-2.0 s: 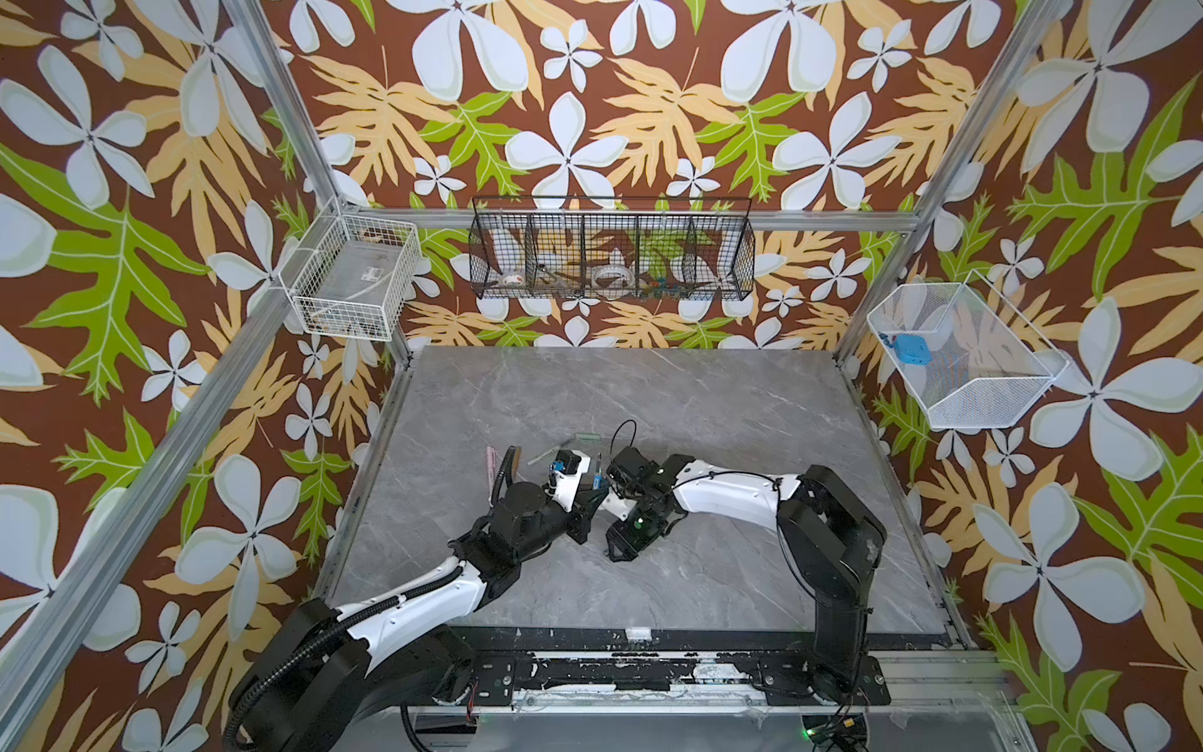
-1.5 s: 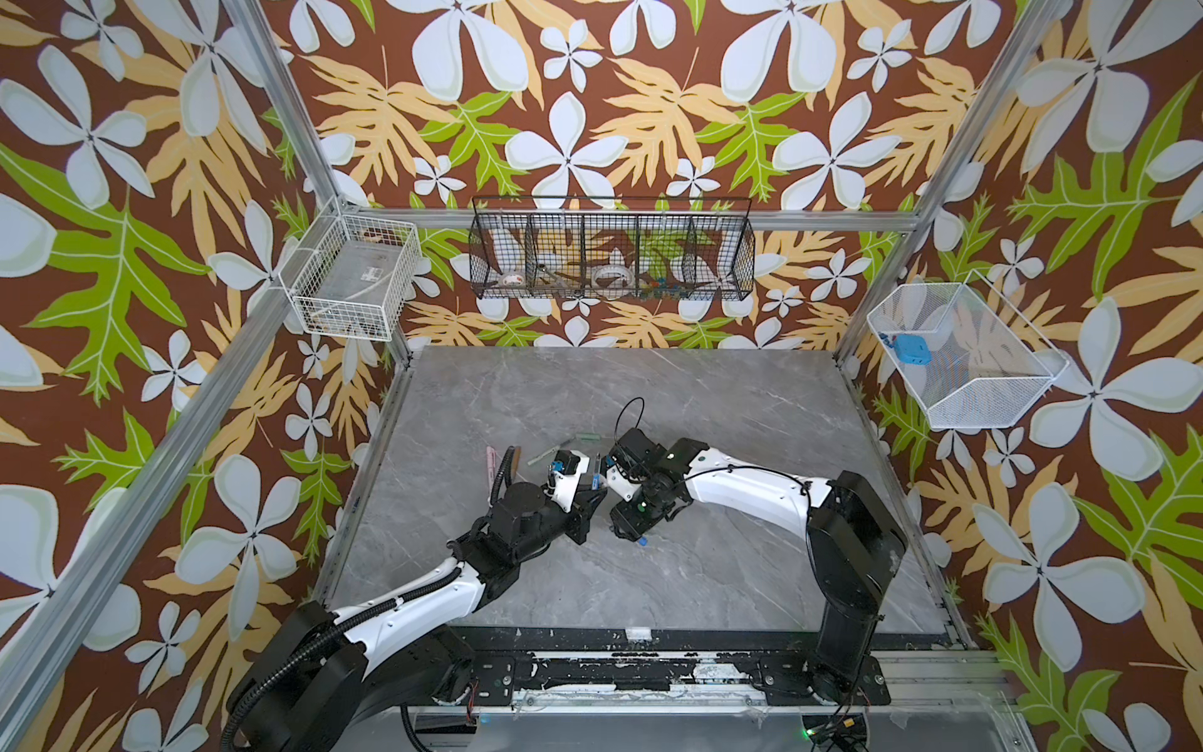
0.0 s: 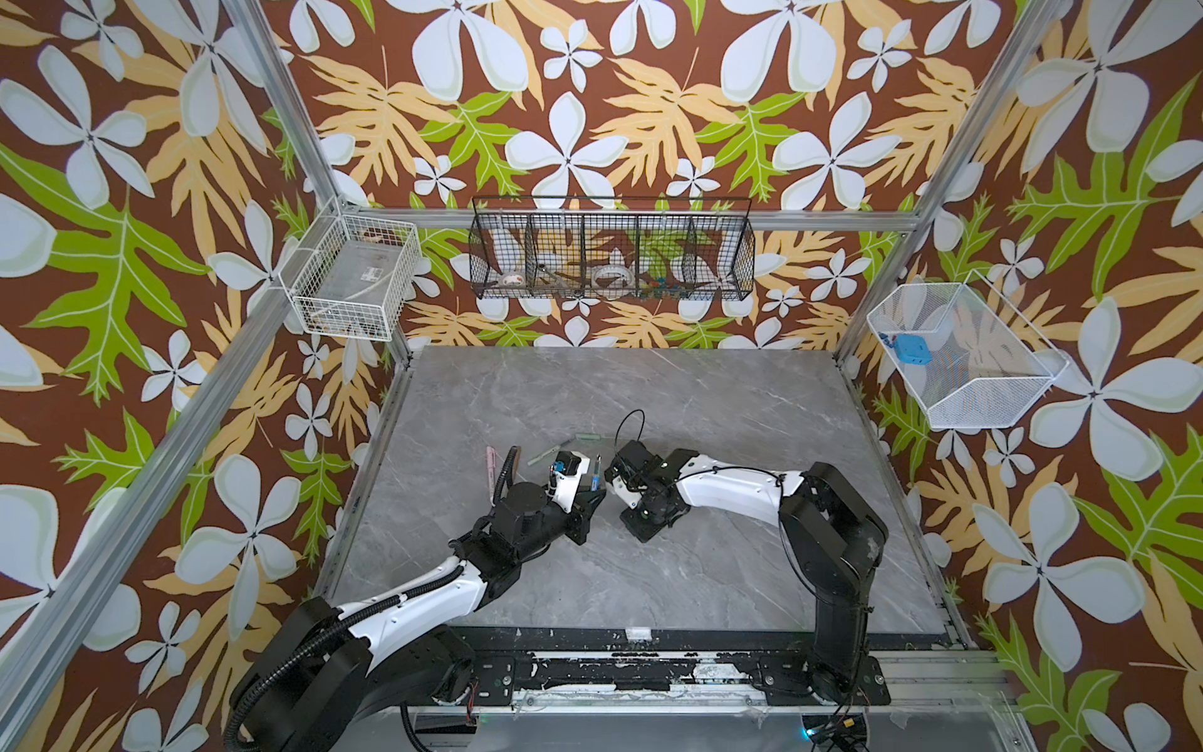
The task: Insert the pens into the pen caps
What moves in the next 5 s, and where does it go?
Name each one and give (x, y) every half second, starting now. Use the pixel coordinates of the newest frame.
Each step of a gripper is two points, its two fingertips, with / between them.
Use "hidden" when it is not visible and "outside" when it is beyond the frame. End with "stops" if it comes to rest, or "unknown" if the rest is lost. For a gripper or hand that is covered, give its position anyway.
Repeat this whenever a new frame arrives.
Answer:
blue pen: (596, 479) (603, 483) (611, 488) (616, 493) (607, 494) (596, 488) stops
blue pen cap: hidden (650, 491) (641, 460) (632, 442) (620, 445) (606, 445) (600, 448) (599, 450) (598, 453) (596, 457) (594, 462)
robot's left gripper: (600, 490)/(605, 493) (607, 497)/(611, 500) (618, 502)/(622, 506) (623, 506)/(627, 510) (609, 501)/(614, 505) (598, 494)/(604, 497) stops
robot's right gripper: (637, 531)/(642, 527) (650, 503)/(656, 500) (644, 458)/(650, 455) (628, 441)/(632, 437) (617, 444)/(621, 439) (603, 450)/(607, 444) (595, 451)/(598, 445) (596, 455)/(599, 449) (594, 458)/(598, 453) (594, 461)/(597, 456) (586, 470)/(592, 461)

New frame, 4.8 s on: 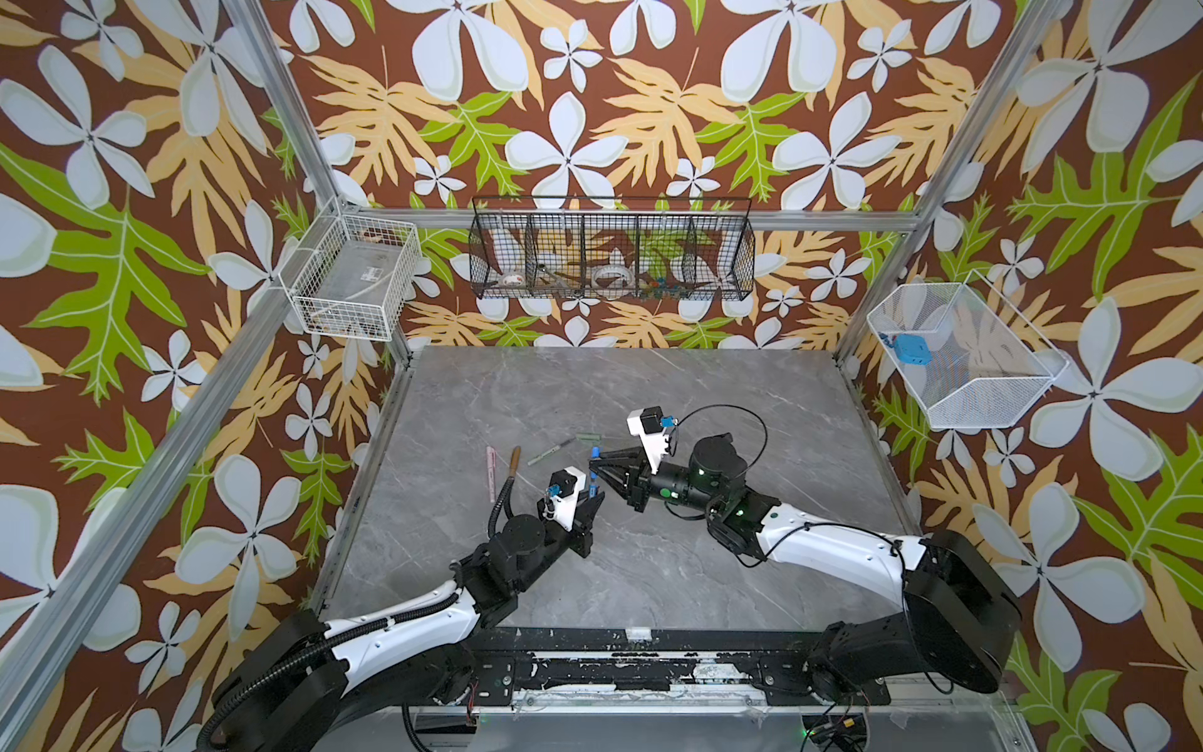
blue pen: (592, 487) (593, 486) (594, 485) (595, 482) (588, 468) (590, 460) (593, 454) (610, 458) (628, 461) stops
blue pen cap: (594, 461) (594, 465) (594, 470) (595, 464) (588, 451) (590, 443) (593, 437) (611, 439) (628, 440) (632, 438) (635, 433)
robot's left gripper: (597, 491)/(603, 494) (596, 490)/(602, 494) (598, 491)/(604, 495) (600, 492)/(606, 495) (591, 474)/(597, 477) (592, 449)/(598, 453) (598, 454)/(604, 458) (623, 458)/(628, 463) (638, 468)/(642, 473) stops
robot's right gripper: (590, 464)/(594, 459) (602, 471)/(614, 452) (590, 466)/(600, 448) (590, 465)/(592, 460) (582, 452)/(583, 450) (586, 441)/(586, 438) (586, 443)/(587, 441) (616, 443)/(621, 431) (620, 455)/(628, 437) (622, 446)/(625, 436) (620, 443)/(621, 441)

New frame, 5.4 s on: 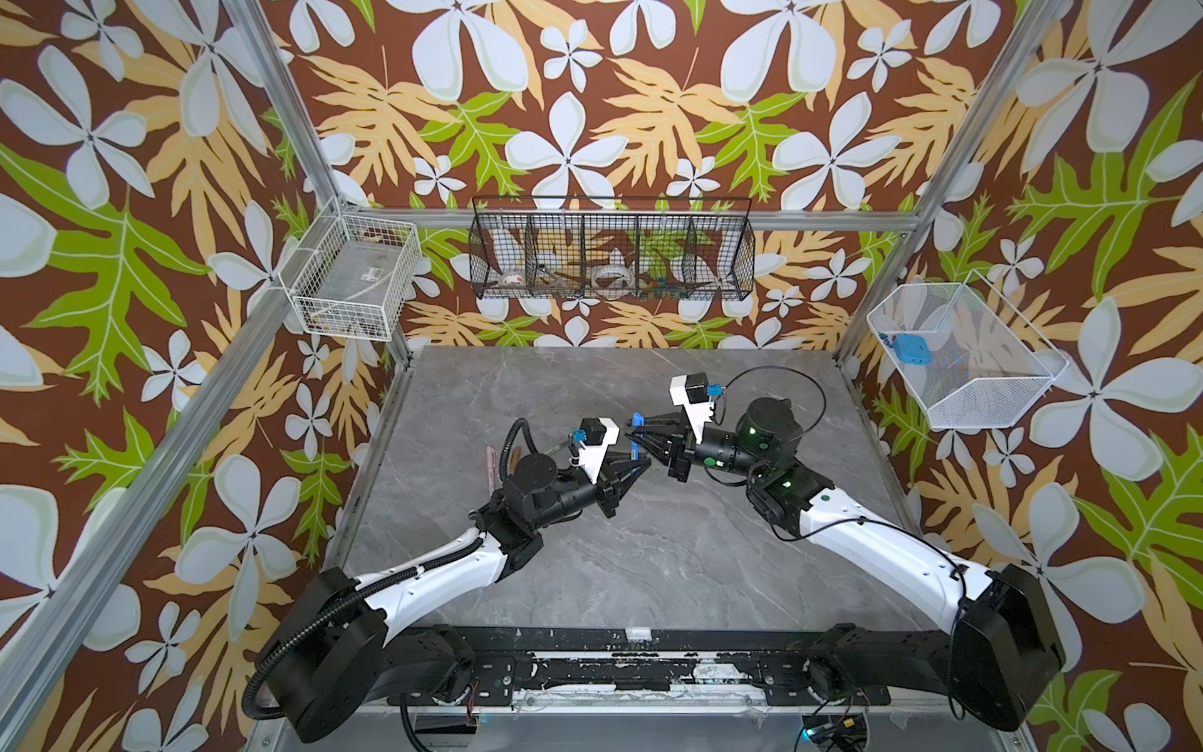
blue pen: (633, 449) (600, 437) (558, 447) hidden hidden hidden hidden (526, 485) stops
blue pen cap: (637, 429) (600, 419) (560, 432) hidden hidden hidden hidden (524, 464) stops
robot's left gripper: (644, 453)/(648, 458) (601, 452)/(606, 454) (555, 475)/(560, 476) (541, 487)/(547, 488) (527, 491)/(533, 492) (521, 491)/(533, 492) (521, 440)/(554, 441) (536, 428)/(569, 437) (541, 441)/(570, 453) (539, 452)/(565, 465) (552, 452)/(565, 458)
robot's right gripper: (626, 434)/(627, 431) (673, 422)/(690, 406) (666, 439)/(685, 427) (667, 444)/(685, 433) (660, 440)/(677, 430) (662, 439)/(678, 428) (663, 440)/(680, 429) (670, 451)/(688, 438) (673, 452)/(690, 440) (674, 448)/(691, 437) (684, 449)/(703, 438)

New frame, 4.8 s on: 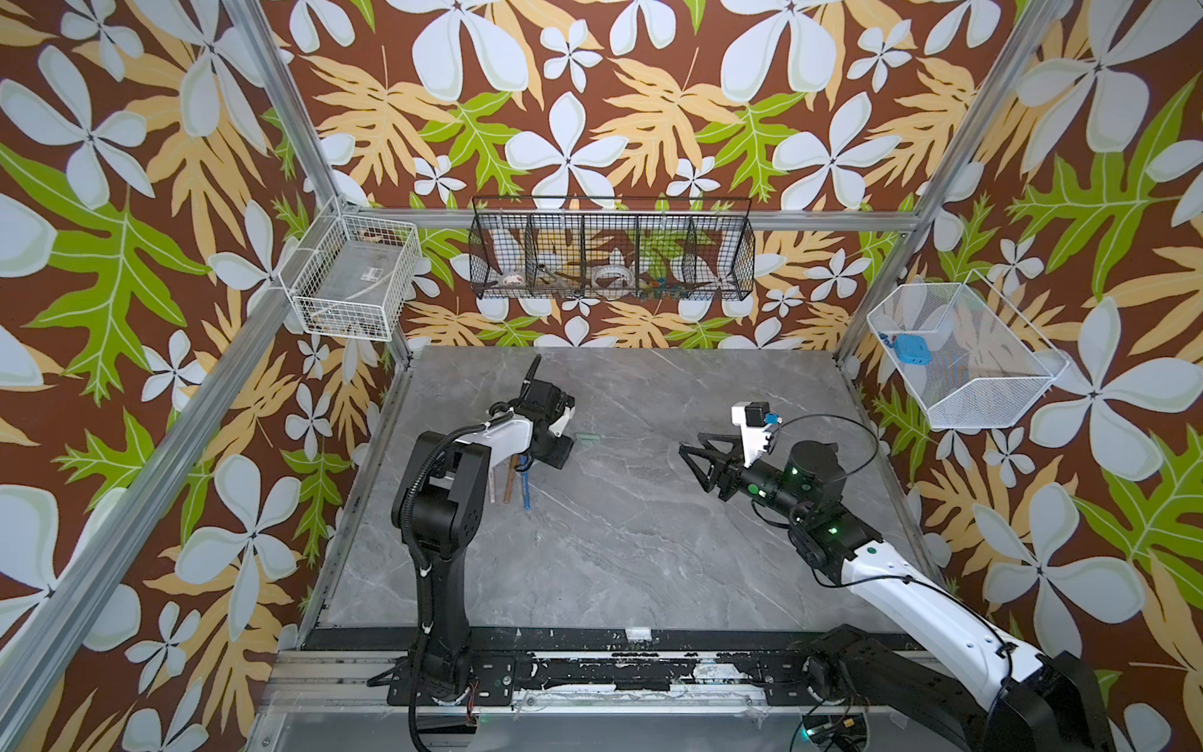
green pen: hidden hidden (571, 464) (600, 467) (621, 471) (639, 474) (641, 471) (643, 471) (617, 460) (587, 461) (572, 464)
robot's left gripper: (547, 452)/(567, 461) (559, 455)/(562, 456) (570, 465)/(574, 467) (607, 461)/(611, 462) (635, 460)/(638, 461) (644, 462)/(647, 464) (638, 458)/(656, 469) (650, 473)/(654, 476) (628, 472)/(632, 474) (580, 472)/(585, 475) (577, 472)/(582, 475)
robot's right gripper: (681, 448)/(698, 437) (686, 448)/(705, 438) (672, 447)/(691, 439) (643, 473)/(657, 470) (634, 456)/(641, 456) (636, 446)/(638, 446) (642, 440)/(643, 440) (642, 440)/(643, 440) (637, 411)/(647, 406) (590, 405)/(611, 396) (565, 424)/(586, 414)

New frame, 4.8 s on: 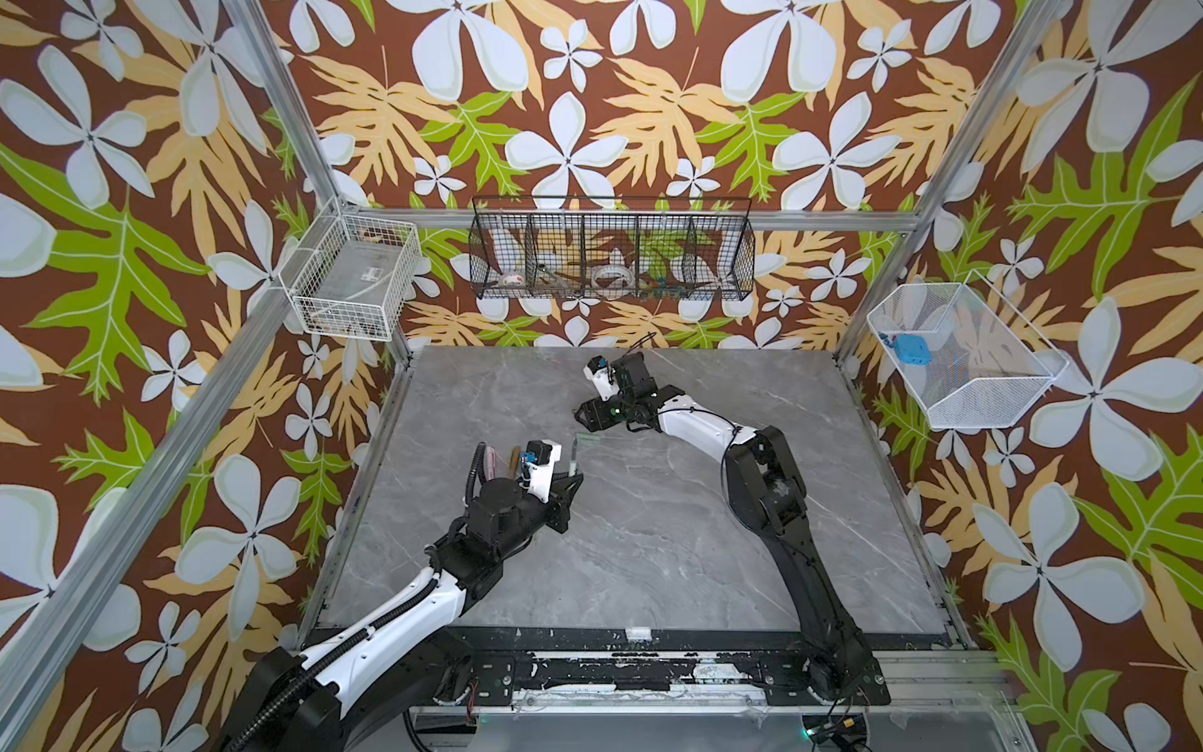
robot's right gripper: (574, 417)/(596, 407) (563, 428)/(583, 419) (558, 447)/(572, 438) (581, 475)/(592, 466) (607, 494)/(621, 482) (593, 502)/(612, 490) (605, 500)/(627, 491) (605, 480)/(628, 473) (601, 474)/(622, 467) (614, 477)/(626, 470) (620, 480)/(626, 475)

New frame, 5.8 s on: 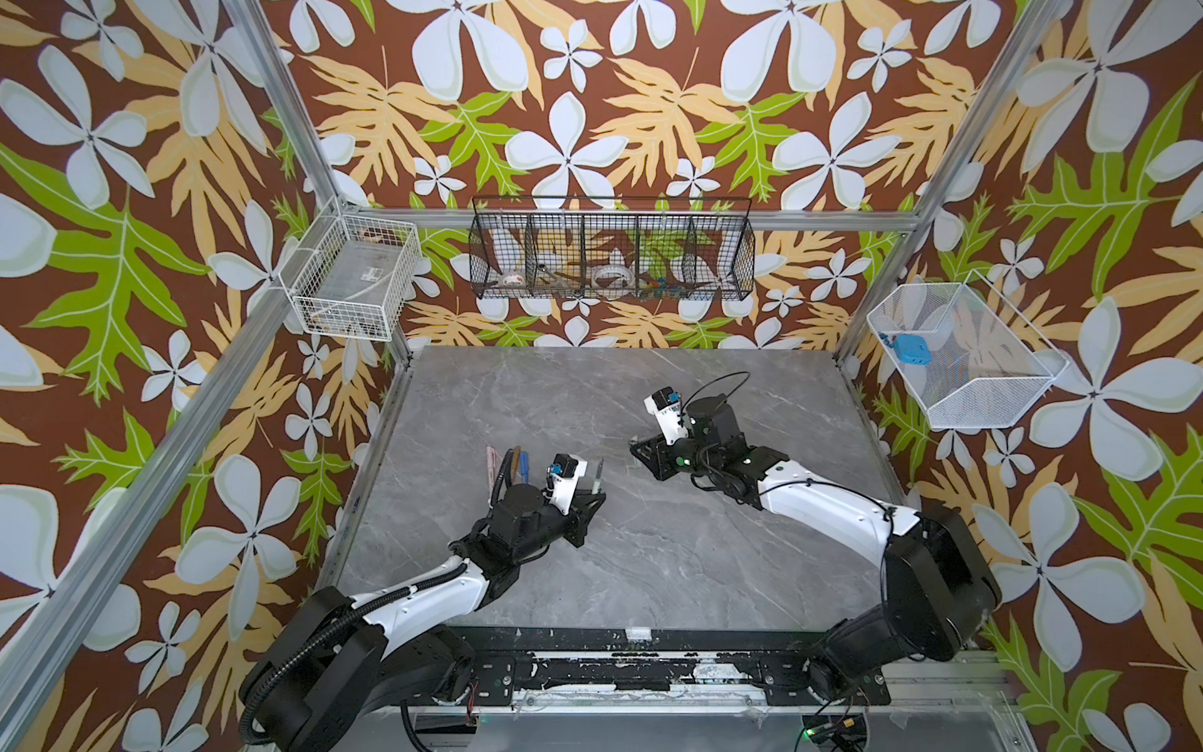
green pen: (596, 485) (596, 485) (594, 487) (581, 482) (570, 477) (565, 474) (568, 474) stops
green pen cap: (633, 451) (626, 432) (609, 429) (594, 469) (593, 500) (636, 495) (647, 511) hidden hidden hidden hidden
robot's left gripper: (600, 494)/(605, 497) (600, 493)/(605, 496) (597, 493)/(602, 497) (583, 484)/(589, 487) stops
robot's right gripper: (632, 449)/(638, 447) (623, 433)/(627, 429) (606, 428)/(609, 424) (588, 435)/(592, 429) (582, 434)/(586, 428) (621, 448)/(643, 439) (638, 502)/(658, 484) (635, 523)/(648, 502) stops

